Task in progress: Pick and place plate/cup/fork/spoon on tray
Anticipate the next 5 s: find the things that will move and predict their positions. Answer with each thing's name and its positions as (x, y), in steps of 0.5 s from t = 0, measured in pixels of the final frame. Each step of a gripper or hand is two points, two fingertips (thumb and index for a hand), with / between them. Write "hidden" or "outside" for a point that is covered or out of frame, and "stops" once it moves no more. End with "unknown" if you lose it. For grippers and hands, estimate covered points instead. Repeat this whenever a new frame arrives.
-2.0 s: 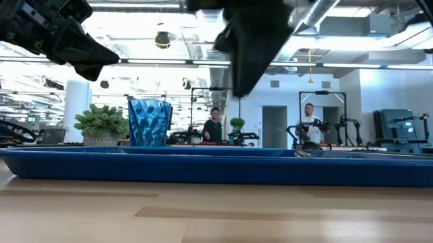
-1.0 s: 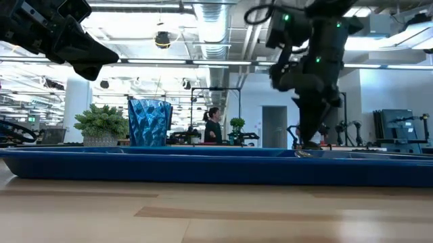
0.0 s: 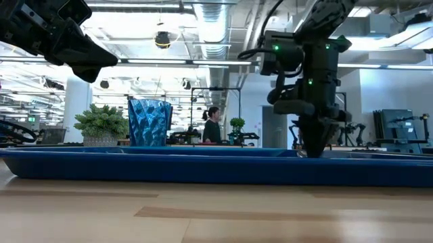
robot's left gripper: (115, 61)/(115, 61) (115, 61)/(115, 61) (115, 61)/(115, 61) (115, 61)/(115, 61) (114, 66)/(114, 66) (114, 66)/(114, 66) (115, 66)/(115, 66) (115, 66)/(115, 66) (135, 48)/(135, 48) (172, 71)/(172, 71) (195, 117)/(195, 117)
robot's right gripper: (312, 162)/(312, 162) (316, 162)/(316, 162) (312, 152)/(312, 152) (288, 119)/(289, 119) (262, 110)/(263, 110) (246, 111)/(246, 112) (247, 112)/(247, 112) (245, 123)/(245, 123) (249, 106)/(249, 106) (265, 93)/(266, 93) (276, 99)/(276, 99)

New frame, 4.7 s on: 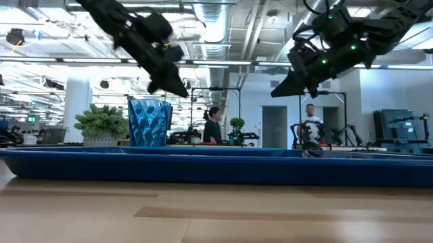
robot's left gripper: (185, 95)/(185, 95) (200, 121)/(201, 121) (206, 142)/(212, 139) (208, 145)/(216, 144) (206, 144)/(214, 141) (214, 149)/(221, 145) (217, 146)/(221, 143) (222, 142)/(222, 142) (223, 146)/(223, 146) (216, 156)/(216, 156) (205, 142)/(205, 142)

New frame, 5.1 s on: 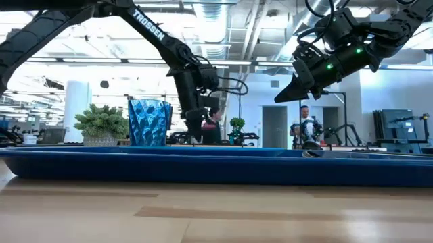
metal fork: hidden hidden hidden hidden hidden hidden hidden hidden (228, 143) (235, 137) (237, 136)
human hand: outside outside outside outside outside outside (2, 188)/(12, 209) (19, 168)/(30, 188) (66, 98)/(75, 111) (119, 39)/(100, 19) (129, 30)/(108, 0)
robot's left gripper: (199, 142)/(199, 142) (196, 147)/(201, 146) (200, 152)/(205, 152) (203, 153)/(203, 153) (212, 146)/(217, 145) (215, 149)/(220, 146) (219, 148)/(221, 147) (219, 148)/(219, 148) (224, 136)/(224, 136) (229, 124)/(229, 124) (229, 125)/(229, 125)
robot's right gripper: (275, 99)/(275, 99) (275, 99)/(275, 99) (275, 99)/(275, 99) (275, 99)/(275, 99) (275, 99)/(275, 99) (275, 99)/(275, 99) (275, 99)/(275, 99) (275, 99)/(275, 99) (273, 98)/(273, 98) (246, 118)/(254, 121) (238, 145)/(245, 146)

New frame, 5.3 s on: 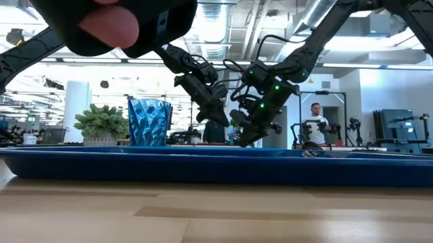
metal fork: (237, 136) (241, 141) (253, 130) (268, 127) (282, 140) (296, 153) stops
robot's left gripper: (229, 125)/(229, 125) (225, 117)/(227, 116) (225, 100)/(226, 99) (204, 73)/(204, 73) (157, 44)/(157, 44) (139, 42)/(139, 42) (139, 46)/(139, 46) stops
robot's right gripper: (240, 145)/(243, 146) (243, 145)/(243, 145) (246, 127)/(246, 128) (263, 129)/(264, 129) (283, 136)/(284, 137) (301, 160)/(303, 160) (299, 159)/(303, 160) (298, 159)/(306, 161) (301, 160)/(304, 161) (301, 160)/(307, 161) (298, 155)/(310, 157)

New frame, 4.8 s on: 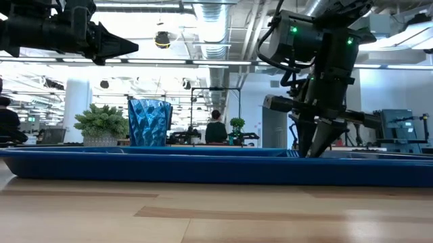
robot's left gripper: (139, 48)/(139, 48) (138, 50)/(138, 50) (138, 51)/(138, 51) (138, 51)/(138, 51) (138, 52)/(138, 52) (138, 55)/(138, 55) (132, 71)/(132, 71) (128, 65)/(128, 65) (120, 61)/(120, 61) stops
robot's right gripper: (302, 160)/(312, 161) (292, 139)/(298, 139) (293, 137)/(294, 137) (299, 152)/(300, 152) (292, 146)/(292, 146) (251, 101)/(251, 101) (282, 75)/(282, 75) (321, 74)/(321, 74) (333, 66)/(333, 66) (332, 73)/(331, 74) (332, 73)/(331, 75)

